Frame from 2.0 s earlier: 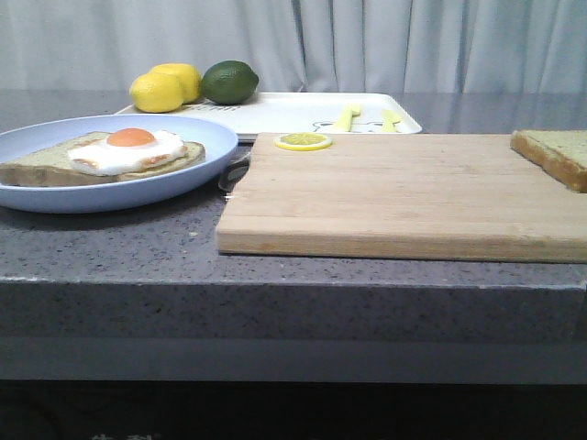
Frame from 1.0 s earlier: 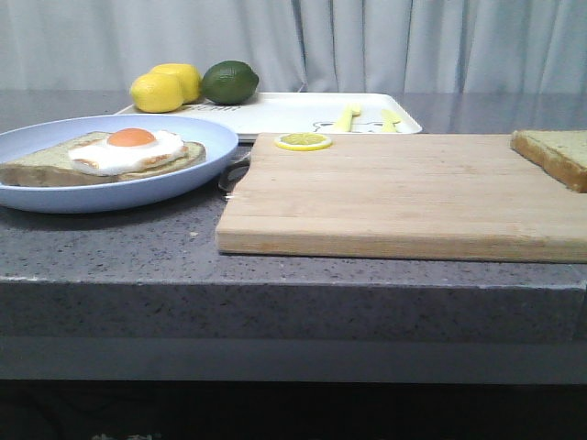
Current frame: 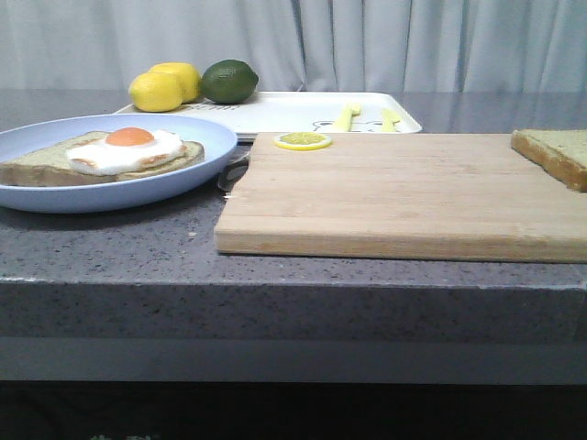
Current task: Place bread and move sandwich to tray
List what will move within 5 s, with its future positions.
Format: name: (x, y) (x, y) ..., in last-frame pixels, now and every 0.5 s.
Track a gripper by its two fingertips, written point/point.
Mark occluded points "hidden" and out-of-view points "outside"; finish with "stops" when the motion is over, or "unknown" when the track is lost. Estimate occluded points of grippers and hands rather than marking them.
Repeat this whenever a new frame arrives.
plain bread slice: (561, 158) (561, 158) (561, 158) (561, 158) (561, 158) (561, 157) (560, 126) (559, 94) (401, 14) (295, 50) (189, 85)
robot's right gripper: outside outside outside outside outside outside outside outside outside outside (140, 88)/(149, 102)

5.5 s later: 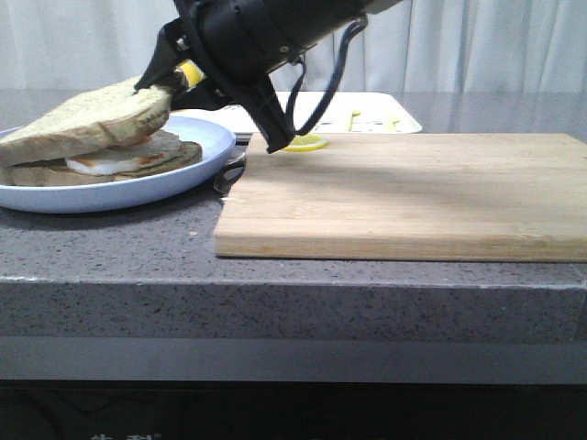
plain bread slice: (84, 121) (108, 125) (108, 126) (108, 126) (108, 126) (108, 126) (108, 126) (108, 126) (107, 124) (103, 114) (101, 36)
light blue plate: (105, 165) (105, 165) (105, 165) (105, 165) (105, 165) (105, 165) (105, 165) (105, 165) (104, 164) (101, 159) (103, 81)
bread slice with fried egg: (103, 159) (103, 159) (103, 159) (103, 159) (103, 159) (103, 159) (103, 159) (103, 159) (101, 158) (93, 149) (94, 69)
robot's left gripper: outside outside outside outside outside outside outside outside/(10, 168) outside/(5, 177) outside outside
robot's right gripper: (150, 90)/(163, 110) (147, 87)/(192, 141) outside/(367, 47) outside outside outside outside outside outside stops

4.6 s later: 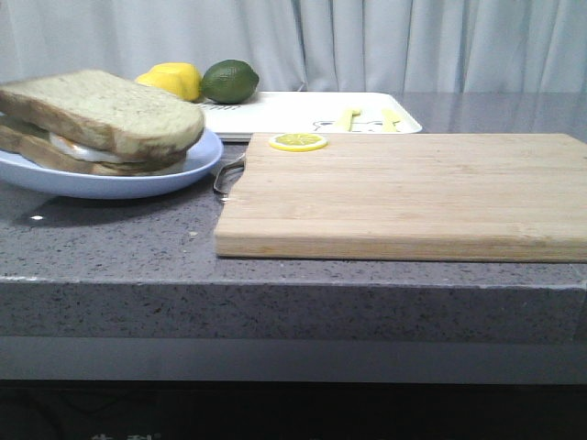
plain bread slice: (103, 113) (119, 32) (215, 22) (255, 57) (261, 73) (262, 81) (266, 84) stops
light blue plate: (101, 158) (118, 74) (202, 51) (245, 86) (245, 98) (248, 102) (253, 108) stops
bread slice with fried egg: (92, 148) (110, 63) (200, 46) (244, 84) (244, 97) (246, 102) (251, 104) stops
robot's left gripper: outside outside (132, 30)/(134, 29) (186, 89)/(188, 88) (186, 88)/(200, 77) (158, 23)/(183, 1) outside outside outside outside outside

